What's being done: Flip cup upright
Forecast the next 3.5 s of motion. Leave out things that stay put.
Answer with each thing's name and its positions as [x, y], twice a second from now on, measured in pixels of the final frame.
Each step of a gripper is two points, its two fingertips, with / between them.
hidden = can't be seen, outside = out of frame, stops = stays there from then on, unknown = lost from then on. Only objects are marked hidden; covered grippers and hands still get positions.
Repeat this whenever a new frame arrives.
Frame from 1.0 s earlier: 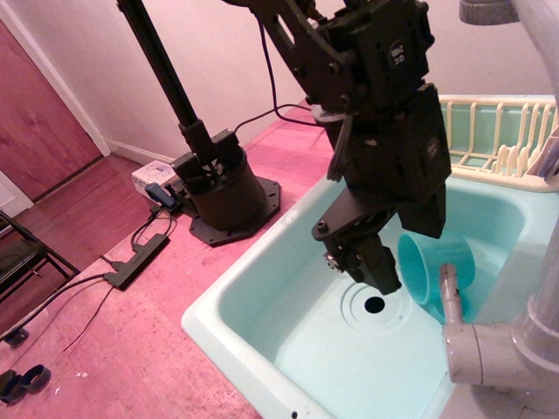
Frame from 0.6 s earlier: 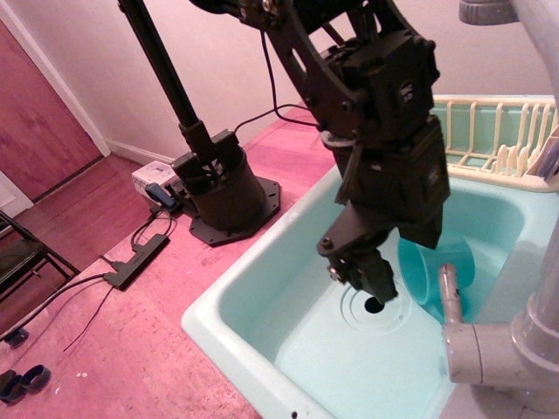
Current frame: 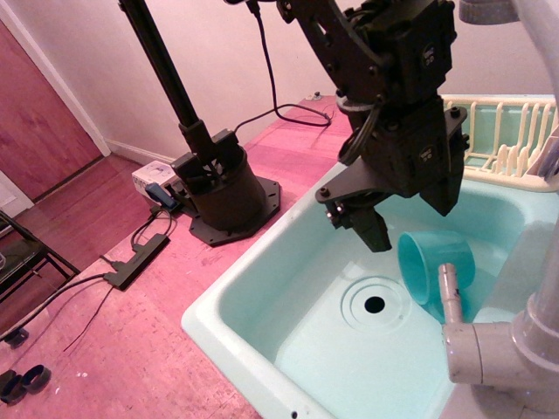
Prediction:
teal plastic cup: [436, 270] [434, 271] [371, 289] [369, 284] stops
black robot gripper: [383, 250]/[445, 214] [396, 271]/[455, 240] [390, 299]/[441, 279] [390, 279]/[438, 259] [385, 258]/[446, 230] [372, 252]/[433, 226] stops

